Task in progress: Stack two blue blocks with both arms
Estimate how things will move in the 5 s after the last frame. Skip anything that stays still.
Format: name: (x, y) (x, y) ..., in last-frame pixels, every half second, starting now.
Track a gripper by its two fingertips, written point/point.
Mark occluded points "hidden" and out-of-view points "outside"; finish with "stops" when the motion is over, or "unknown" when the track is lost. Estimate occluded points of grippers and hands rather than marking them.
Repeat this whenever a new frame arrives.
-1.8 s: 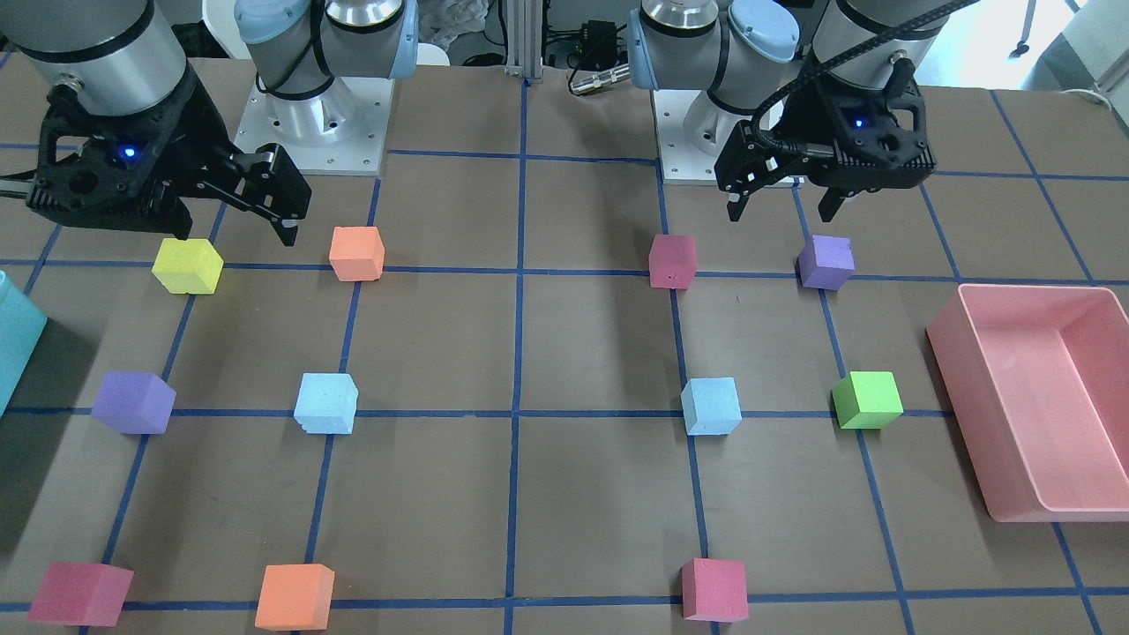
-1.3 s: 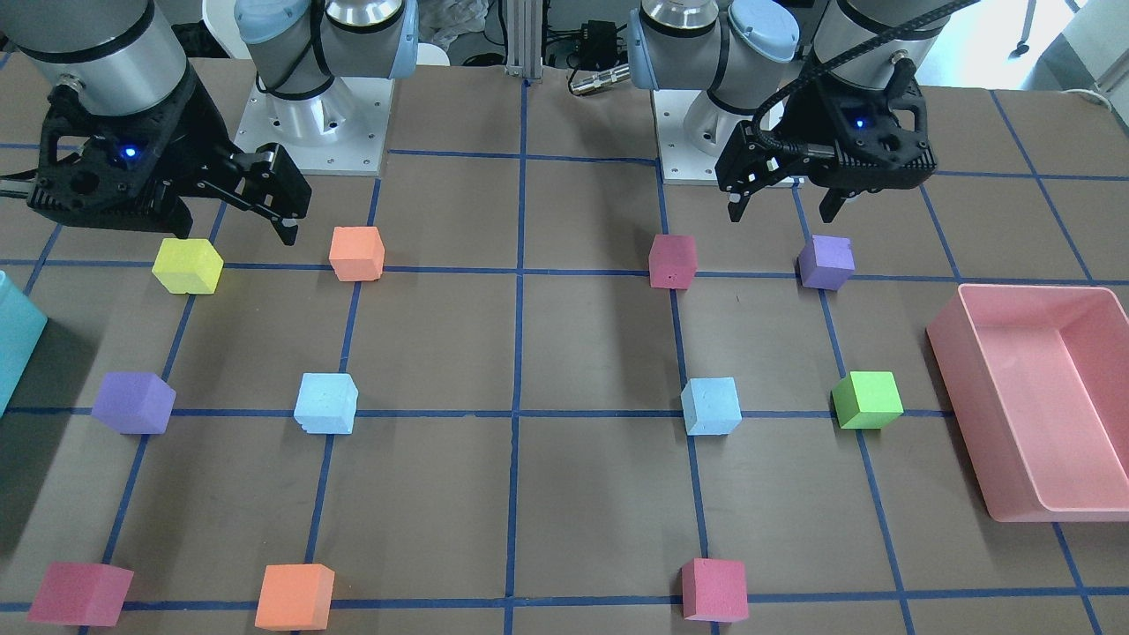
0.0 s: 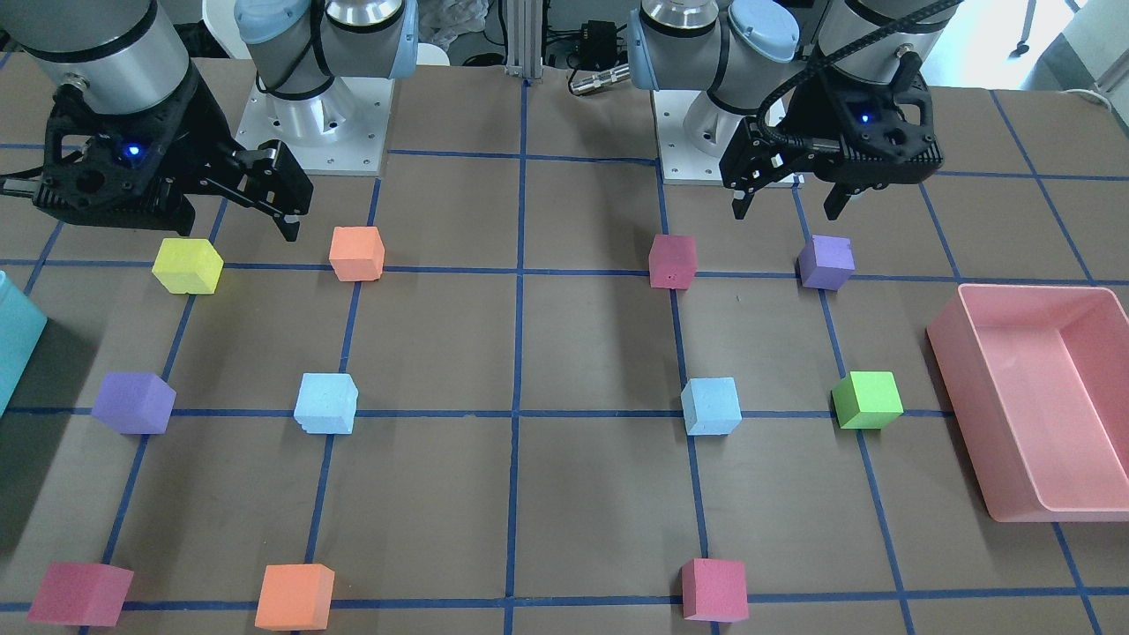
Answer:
light blue block: (326, 404) (326, 404) (326, 404) (326, 405) (326, 406) (326, 408) (357, 412) (432, 415) (489, 412) (500, 409) (512, 406)
robot's left gripper: (824, 214)/(740, 214) (821, 209)/(738, 208) (818, 209)/(735, 208) (815, 213)/(733, 212) (813, 220)/(731, 219) (813, 226)/(732, 222) (814, 229)/(732, 226) (803, 258)/(725, 253) (765, 335)/(698, 328) (749, 377)/(687, 373) (744, 395)/(685, 396)
robot's right gripper: (291, 233)/(194, 227) (303, 266)/(211, 260) (335, 371)/(256, 367) (355, 394)/(285, 391) (365, 396)/(299, 392) (352, 406)/(305, 403) (358, 408)/(317, 406) (457, 410)/(417, 408) (520, 405)/(486, 402) (536, 403)/(503, 400) (543, 402)/(483, 397)

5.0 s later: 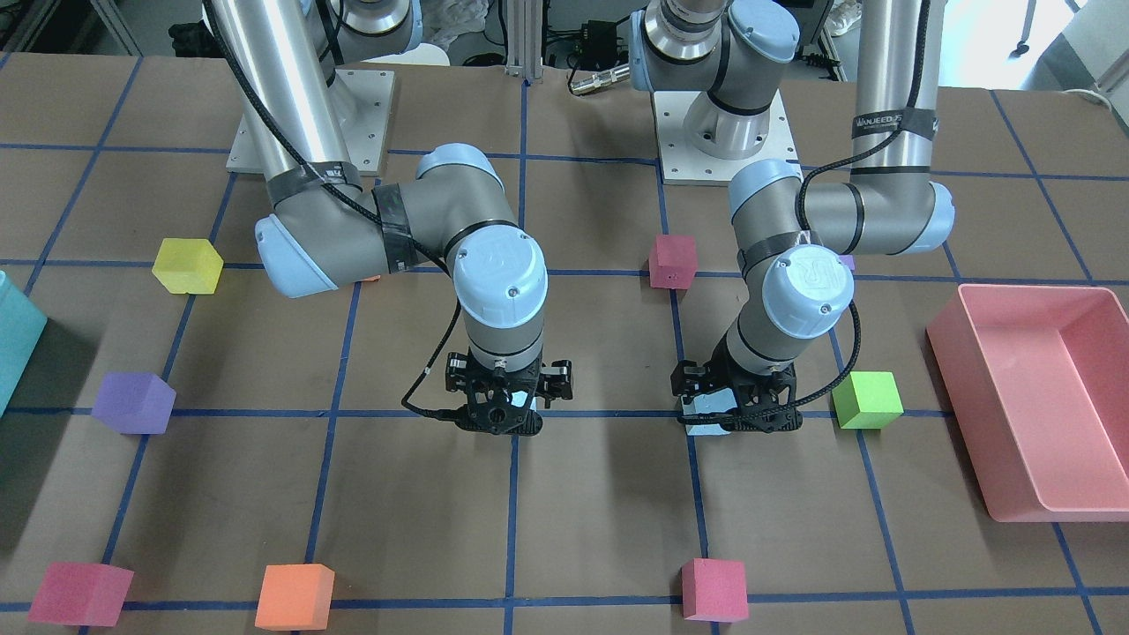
light blue block: (711, 406) (661, 401) (610, 397) (564, 392) (523, 384) (513, 384) stops
robot's left gripper: (743, 396)/(685, 397) (729, 405)/(693, 406) (660, 399)/(623, 401) (570, 376)/(532, 377) (537, 375)/(499, 375) (536, 376)/(494, 376) (552, 372)/(482, 369) (584, 293)/(505, 288) (696, 198)/(613, 190) (768, 198)/(682, 193) (778, 221)/(691, 217)
robot's right gripper: (542, 400)/(480, 395) (464, 363)/(389, 354) (363, 280)/(277, 274) (287, 217)/(197, 206) (269, 209)/(179, 197) (265, 215)/(174, 202) (277, 222)/(187, 212) stops

